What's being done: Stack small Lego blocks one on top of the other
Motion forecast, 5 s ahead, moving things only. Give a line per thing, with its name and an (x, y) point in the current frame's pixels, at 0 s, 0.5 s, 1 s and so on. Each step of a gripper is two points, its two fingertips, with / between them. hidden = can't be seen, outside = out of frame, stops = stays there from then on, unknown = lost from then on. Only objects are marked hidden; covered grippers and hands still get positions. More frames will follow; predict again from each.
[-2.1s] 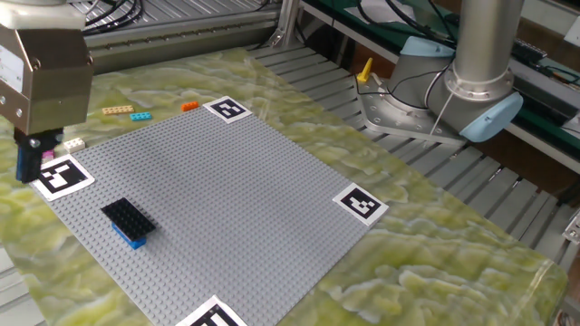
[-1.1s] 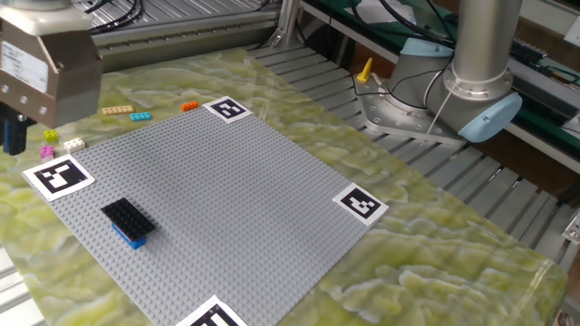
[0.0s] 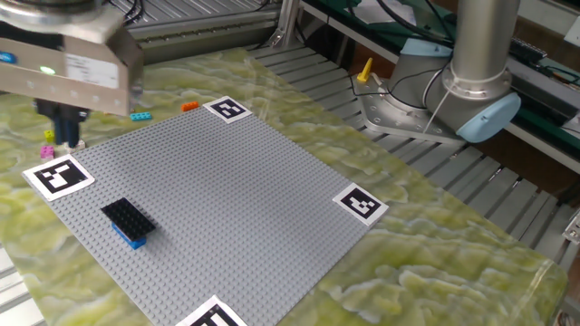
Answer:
robot gripper: (61, 144)/(73, 147) (81, 145)/(92, 147) (97, 144)/(108, 145) (112, 142)/(124, 143) (118, 123)/(130, 123) (116, 117)/(127, 118) (126, 114)/(136, 115) (122, 107)/(132, 108) (119, 100)/(129, 101) (117, 98)/(130, 99) (113, 96)/(134, 97)

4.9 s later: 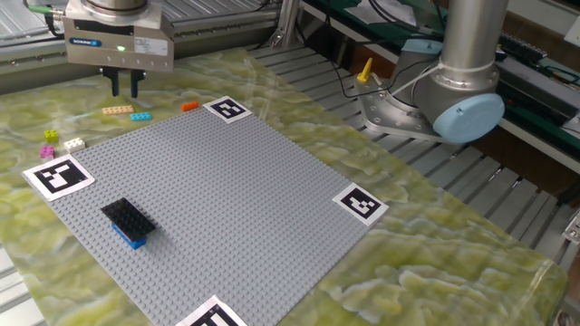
robot gripper: (115, 96)/(134, 97) (105, 97)/(135, 98) (101, 101)/(134, 102) (99, 108)/(131, 109) (96, 108)/(139, 109) (94, 109)/(142, 109) (95, 109)/(142, 109) (102, 110)/(137, 110) stops

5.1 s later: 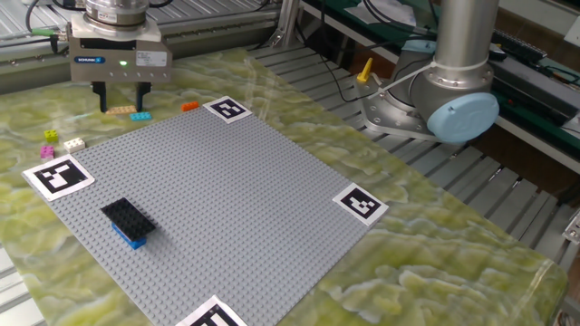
tan flat Lego plate: (121, 110) (121, 110) (121, 110) (122, 110) (122, 110) (124, 110) (122, 109) (122, 105) (125, 104) (114, 99) (94, 90)
robot gripper: (102, 111)/(140, 110) (105, 111)/(139, 110) (105, 111)/(139, 110) (106, 111)/(139, 111) (107, 111)/(139, 111) (108, 110)/(141, 111) (106, 109)/(140, 110) (106, 104)/(140, 107) (109, 103)/(143, 107) (99, 97)/(133, 103) (80, 86)/(114, 96)

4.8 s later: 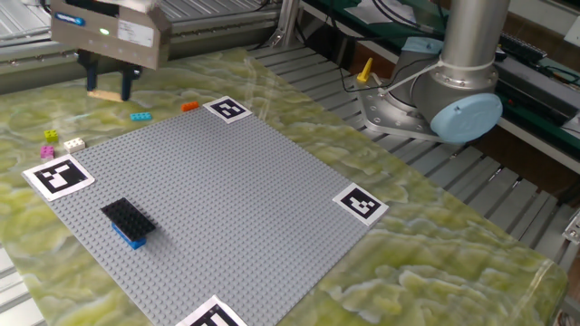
tan flat Lego plate: (105, 95) (78, 82) (57, 66) (53, 65) (60, 78) (60, 92) (55, 113) (53, 129) (53, 135) (53, 130) (49, 127)
robot gripper: (91, 91)/(125, 101) (64, 77)/(98, 88) (44, 61)/(77, 73) (40, 60)/(72, 72) (48, 73)/(79, 84) (49, 87)/(79, 99) (44, 108)/(75, 120) (42, 123)/(72, 136) (42, 129)/(72, 142) (43, 125)/(73, 138) (38, 121)/(69, 134)

